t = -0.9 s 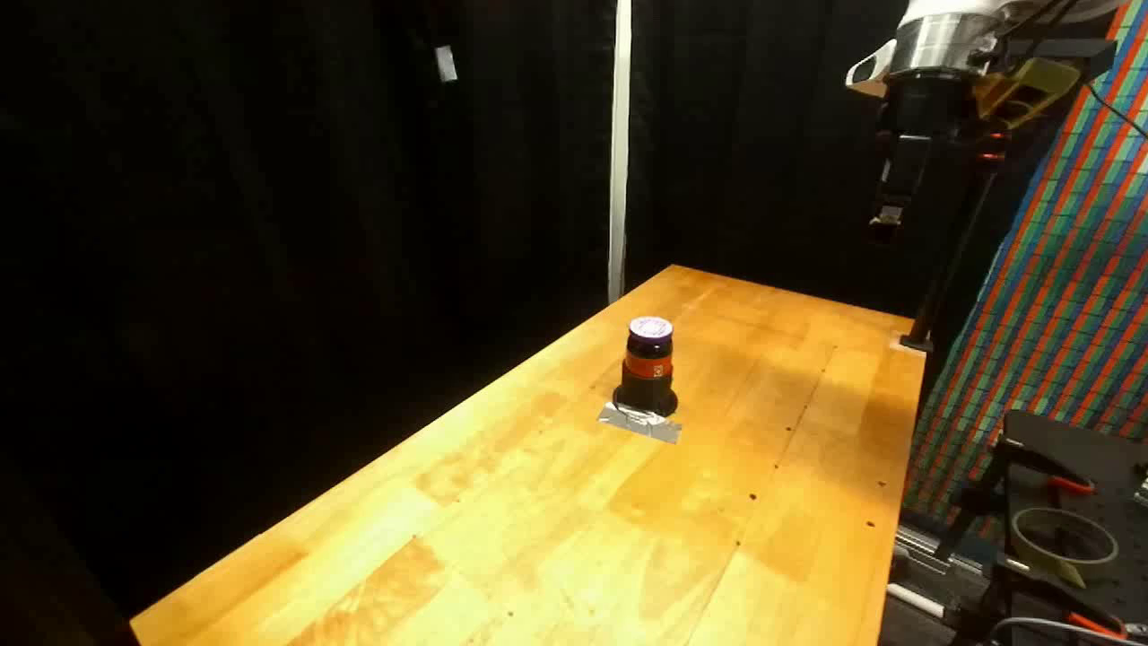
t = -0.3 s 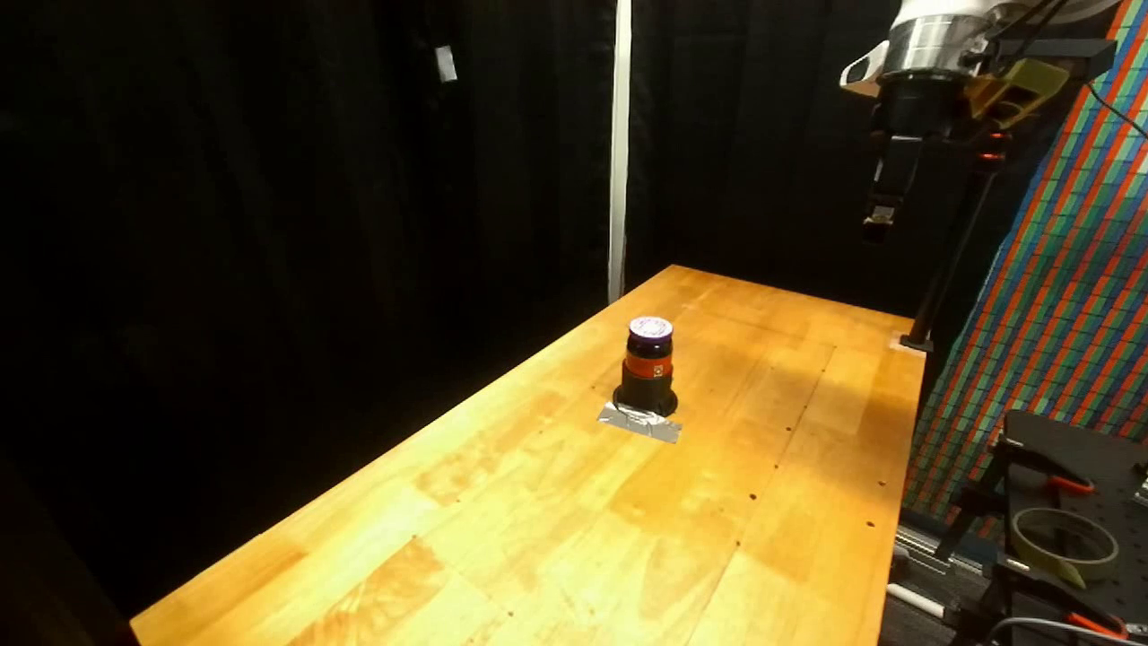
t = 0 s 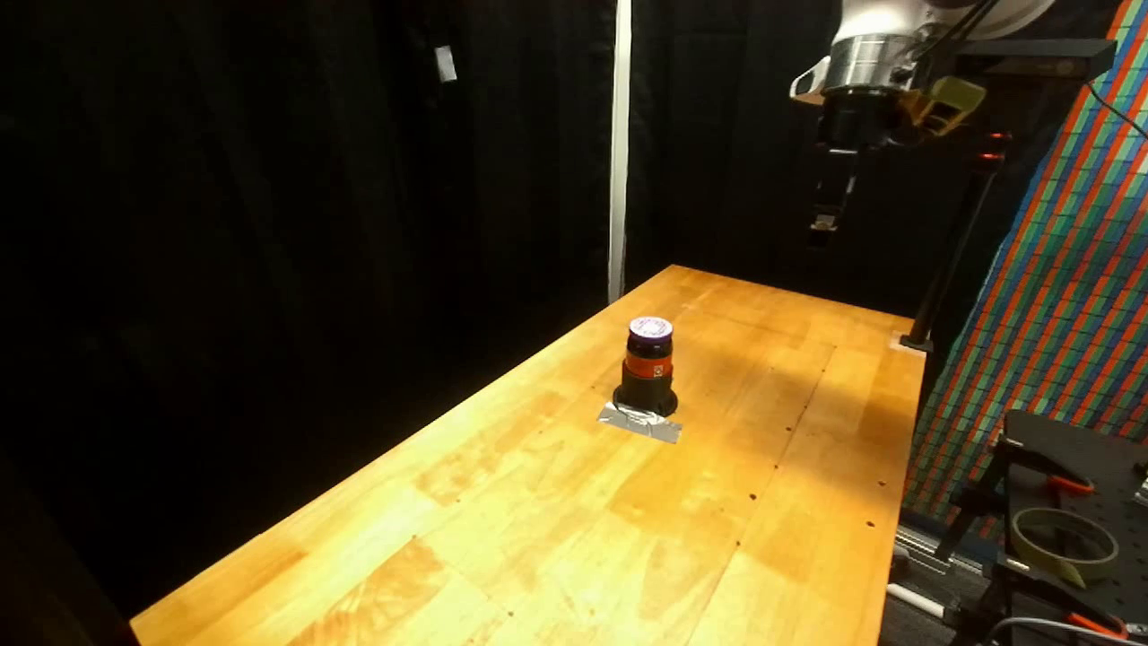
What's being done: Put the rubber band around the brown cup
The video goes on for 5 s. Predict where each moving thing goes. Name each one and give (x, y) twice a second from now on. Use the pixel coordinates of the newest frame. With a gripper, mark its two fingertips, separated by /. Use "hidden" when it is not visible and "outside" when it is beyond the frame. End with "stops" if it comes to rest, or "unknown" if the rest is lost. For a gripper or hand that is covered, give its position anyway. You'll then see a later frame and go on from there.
thin rubber band: (822, 230) (716, 269) (661, 295) (636, 314) (636, 325) (642, 330) (650, 336) (658, 346) (662, 352) stops
gripper: (824, 245)/(821, 248) (727, 270)/(713, 284) (660, 299)/(641, 314) (650, 316)/(627, 339) (651, 318)/(628, 344) (656, 325)/(634, 353) (669, 328)/(648, 357) (677, 333)/(657, 363) (681, 335)/(662, 365) (686, 345)/(667, 375) (684, 358)/(676, 373)

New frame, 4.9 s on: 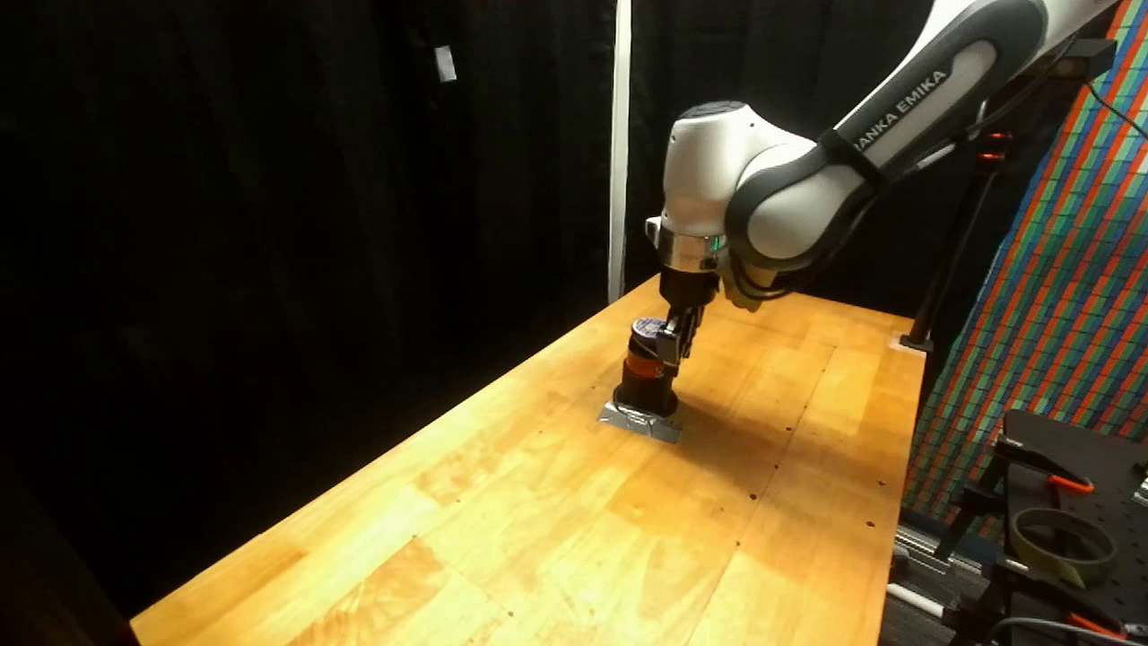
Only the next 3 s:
thin rubber band: (662, 355) (672, 354) (671, 343) (666, 327) (655, 340) (649, 352) (649, 352)
gripper: (682, 354)/(670, 373) (700, 365)/(698, 370) (704, 335)/(701, 341) (685, 305)/(682, 310) (711, 339)/(708, 345) (760, 328)/(758, 335) (750, 299)/(747, 307)

